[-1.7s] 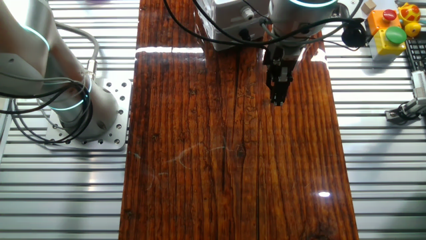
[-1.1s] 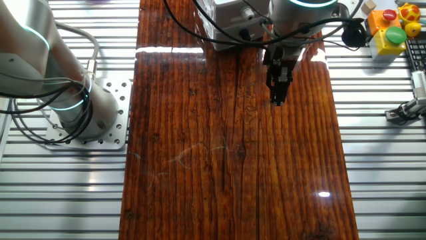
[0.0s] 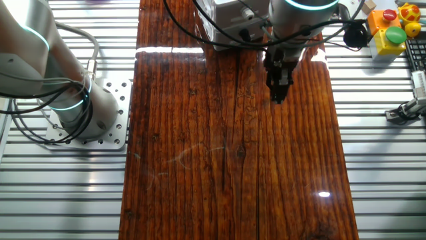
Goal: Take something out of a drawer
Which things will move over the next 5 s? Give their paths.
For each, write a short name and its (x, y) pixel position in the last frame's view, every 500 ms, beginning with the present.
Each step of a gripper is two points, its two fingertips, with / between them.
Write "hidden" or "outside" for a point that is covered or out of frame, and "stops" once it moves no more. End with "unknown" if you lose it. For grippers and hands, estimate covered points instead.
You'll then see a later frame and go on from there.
gripper: (270, 67)/(274, 102) (268, 78)/(274, 94) (271, 84)/(272, 85) (273, 76)/(273, 76) (273, 74)/(273, 74) (273, 75)/(273, 75) (273, 74)/(273, 74) (273, 75)/(273, 75) (273, 75)/(273, 75) (273, 74)/(273, 74) (270, 70)/(272, 70)

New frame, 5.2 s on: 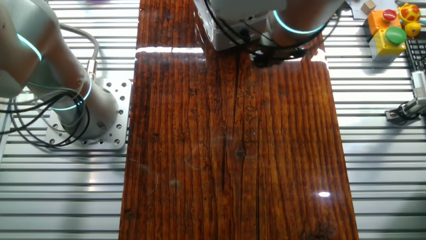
gripper: (263, 66)/(269, 65) (253, 55)/(260, 53) (248, 52)/(261, 50) (242, 48)/(255, 46) (242, 44)/(255, 42) (241, 40)/(254, 39) (241, 41)/(254, 39) (241, 41)/(253, 39) (244, 41)/(250, 40) (244, 42)/(251, 41) (246, 45)/(253, 44)

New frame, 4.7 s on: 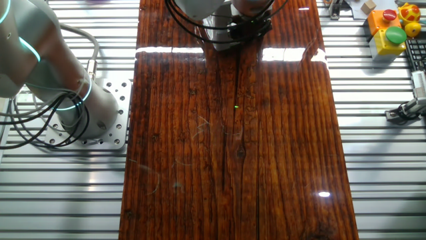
white drawer with black knob: (236, 23) (238, 27) (239, 30) (240, 33) (241, 37) (242, 39) (243, 42) (243, 44) (244, 46) stops
wooden block: hidden hidden hidden hidden (236, 39) (236, 40) (237, 42) (237, 44) (238, 46) stops
gripper: (245, 42)/(251, 41) (247, 47)/(254, 46) (248, 52)/(255, 50) (249, 54)/(256, 52) (251, 57)/(258, 56) (251, 61)/(258, 60) (252, 64)/(259, 63) (252, 67)/(259, 65) (253, 69)/(260, 67) stops

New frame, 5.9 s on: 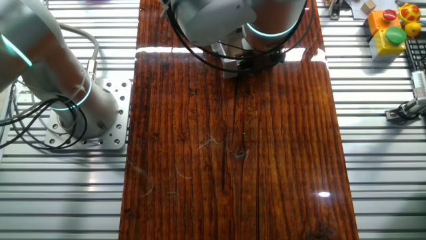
gripper: (253, 72)/(260, 71) (253, 73)/(260, 71) (253, 72)/(260, 71) (253, 72)/(260, 71) (253, 72)/(260, 71) (254, 74)/(261, 73) (253, 77)/(260, 76) (254, 80)/(261, 78) (253, 82)/(260, 81) (253, 82)/(260, 81) (254, 80)/(266, 77)

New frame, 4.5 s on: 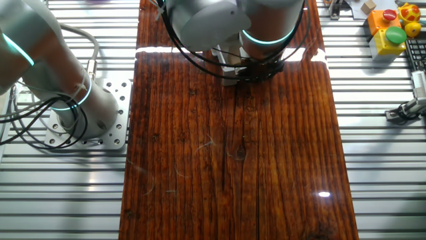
gripper: (253, 82)/(260, 81) (254, 81)/(265, 78) (247, 59)/(269, 58) (240, 36)/(269, 36) (237, 41)/(266, 38) (238, 48)/(266, 44) (237, 53)/(263, 48) (234, 55)/(261, 51) (234, 57)/(260, 53) stops

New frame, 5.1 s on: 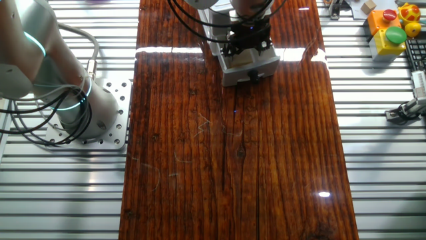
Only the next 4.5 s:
wooden block: (241, 57) (241, 57) (241, 57) (246, 54) (249, 51) (250, 51) (250, 58) (250, 69) (250, 80) (248, 92)
gripper: (233, 59)/(259, 54) (230, 59)/(262, 53) (231, 60)/(260, 55) (238, 54)/(259, 52) (240, 49)/(260, 47) (240, 49)/(261, 48) (241, 47)/(262, 45) (241, 56)/(263, 55) (240, 78)/(262, 77) (238, 91)/(259, 92)

